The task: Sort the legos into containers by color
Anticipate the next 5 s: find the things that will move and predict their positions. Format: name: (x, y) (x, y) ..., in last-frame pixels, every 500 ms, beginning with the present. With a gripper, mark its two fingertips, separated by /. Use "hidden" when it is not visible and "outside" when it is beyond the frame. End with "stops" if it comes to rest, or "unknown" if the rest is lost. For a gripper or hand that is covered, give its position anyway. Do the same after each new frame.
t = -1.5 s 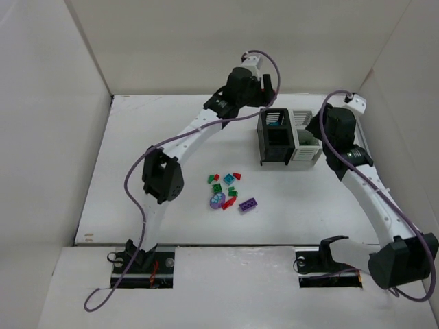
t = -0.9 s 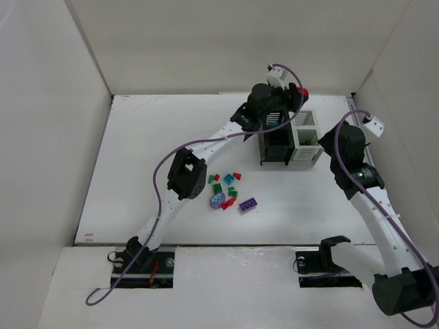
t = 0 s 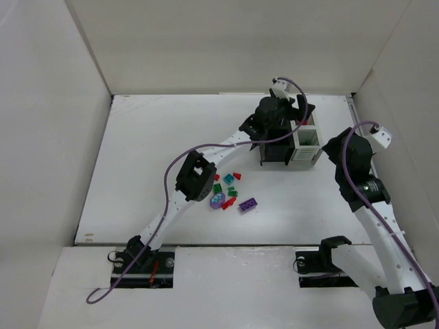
rounded purple lego with flower print: (217, 201) (217, 201) (217, 201) (217, 201) (217, 201) hidden hidden hidden hidden hidden (276, 143)
robot's left gripper: (294, 100)/(313, 105) (273, 110)/(294, 115) (203, 154)/(227, 151) (203, 190)/(225, 193) (204, 197)/(225, 202) (209, 199)/(223, 202) (212, 197)/(221, 199) (245, 141)/(255, 144) (276, 126)/(284, 131) (272, 125)/(288, 134) (230, 145)/(254, 152)
robot's right gripper: (332, 139)/(344, 149) (325, 140)/(337, 149) (267, 164)/(280, 164) (258, 185)/(272, 186) (261, 184)/(275, 186) (262, 185)/(276, 187) (264, 183)/(278, 186) (285, 175)/(299, 181) (305, 168)/(319, 178) (306, 169)/(321, 179) (275, 177)/(291, 183)

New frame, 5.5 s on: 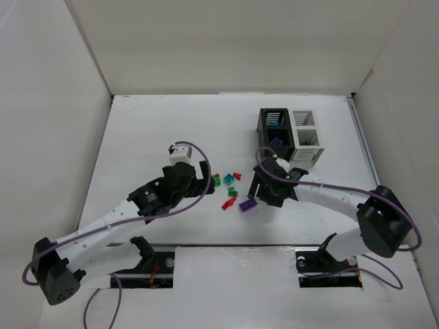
rectangular purple lego plate: (248, 205) (246, 204) (245, 208) (250, 206) (255, 164) (282, 131) (279, 138) (275, 141) stops
robot's left gripper: (189, 183)/(214, 181) (185, 184)/(209, 180) (184, 188)/(208, 184) (183, 189)/(207, 184) (184, 186)/(208, 181) (185, 180)/(209, 177) (190, 180)/(213, 177) (194, 182)/(215, 181) (202, 182)/(219, 182) (206, 178)/(218, 179) (208, 176)/(216, 177)
robot's right gripper: (250, 197)/(267, 203) (241, 199)/(255, 204) (244, 202)/(251, 205) (250, 199)/(257, 202) (258, 153)/(266, 156) (287, 120)/(295, 124) (285, 124)/(296, 129) (286, 127)/(302, 135) (292, 138)/(310, 146) (292, 141)/(309, 149) (291, 143)/(309, 151)

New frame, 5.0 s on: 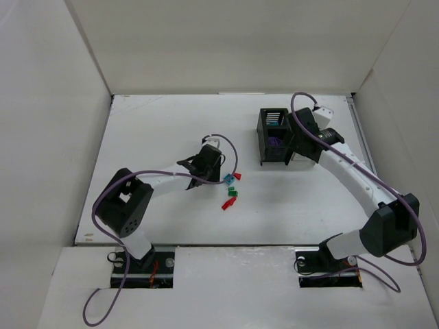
square green lego: hidden (218, 176) hidden hidden hidden hidden (287, 114) hidden hidden hidden hidden
green sloped lego: hidden (161, 119) (153, 101) (150, 91) stops
robot's left gripper: (208, 176)/(216, 177) (217, 162)/(222, 163) (223, 149)/(235, 152) (209, 174)/(222, 176) (213, 178)/(222, 179) (217, 175)/(223, 176) (261, 123)/(268, 125) (303, 129)/(310, 133) (301, 126)/(319, 136) (254, 134)/(276, 143) (188, 181)/(212, 178)
robot's right gripper: (291, 142)/(309, 150) (300, 141)/(316, 152) (321, 142)/(337, 156) (313, 149)/(330, 161) (313, 150)/(329, 162) (314, 150)/(331, 162) (337, 145)/(352, 161) (342, 148)/(357, 164) (340, 150)/(355, 166) (309, 151)/(327, 159) (246, 172)/(261, 170)

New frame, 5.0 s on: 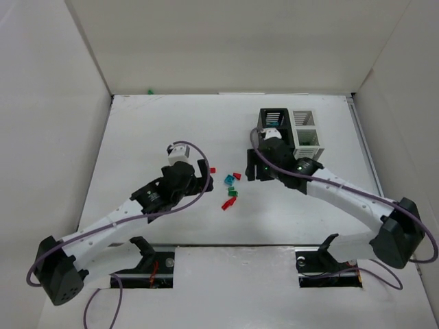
rectangular green lego: (233, 194) (233, 194) hidden hidden (241, 197) stops
robot's left gripper: (188, 182)/(212, 178) (181, 190)/(204, 183) (180, 192)/(204, 185) (180, 192)/(204, 185) (181, 192)/(204, 186) (181, 193)/(204, 186) (180, 192)/(204, 186) (180, 193)/(203, 186) (182, 191)/(206, 186) (195, 180)/(218, 179) (208, 173)/(231, 176)
robot's right gripper: (246, 172)/(261, 170) (231, 190)/(244, 185) (229, 192)/(240, 186) (229, 192)/(234, 190) (231, 186)/(234, 185) (228, 192)/(237, 188) (226, 188)/(232, 185) (227, 188)/(232, 186) (240, 166)/(244, 165) (299, 126)/(303, 127) (303, 128)/(312, 131)

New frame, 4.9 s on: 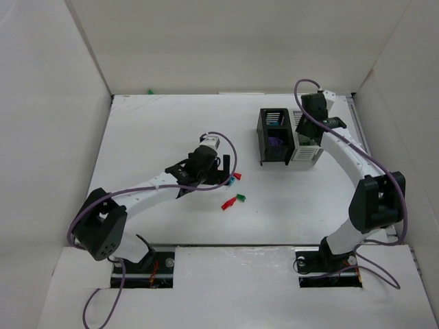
robot's left gripper: (206, 174)/(229, 177) (212, 171)/(234, 175) (199, 181)/(222, 182) (189, 189)/(211, 186) (187, 191)/(210, 187) (187, 192)/(210, 188) (204, 176)/(227, 180) (219, 169)/(238, 179) (220, 169)/(238, 178) (224, 172)/(237, 179) (226, 173)/(231, 176)
robot's right gripper: (304, 128)/(309, 130) (297, 133)/(311, 137) (239, 199)/(250, 193) (235, 204)/(246, 198) (236, 200)/(241, 197) (237, 199)/(240, 197) (253, 162)/(257, 162) (304, 129)/(307, 130) (301, 132)/(314, 137) (304, 133)/(318, 138) (304, 134)/(318, 140)

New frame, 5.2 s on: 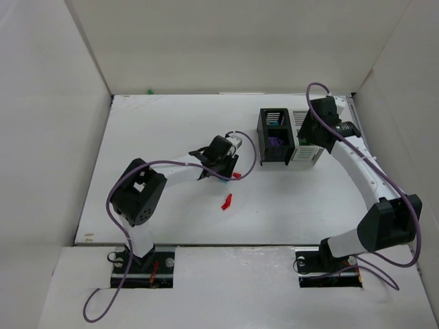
square teal lego: (224, 178) hidden hidden hidden hidden (271, 124) stops
robot's left gripper: (224, 172)/(230, 175) (233, 143)/(240, 146) (266, 99)/(273, 102) (279, 95)/(285, 98) (274, 102)/(288, 109) (249, 115)/(270, 122) (179, 171)/(203, 164) (171, 187)/(193, 177) (171, 188)/(193, 178) (171, 189)/(192, 178) (175, 187)/(197, 178)
robot's right gripper: (305, 134)/(319, 140) (312, 137)/(325, 144) (328, 138)/(341, 148) (332, 138)/(345, 149) (331, 137)/(344, 149) (309, 136)/(324, 143) (235, 183)/(249, 180) (224, 198)/(236, 196) (224, 203)/(232, 202) (228, 202)/(232, 202) (239, 183)/(243, 182)

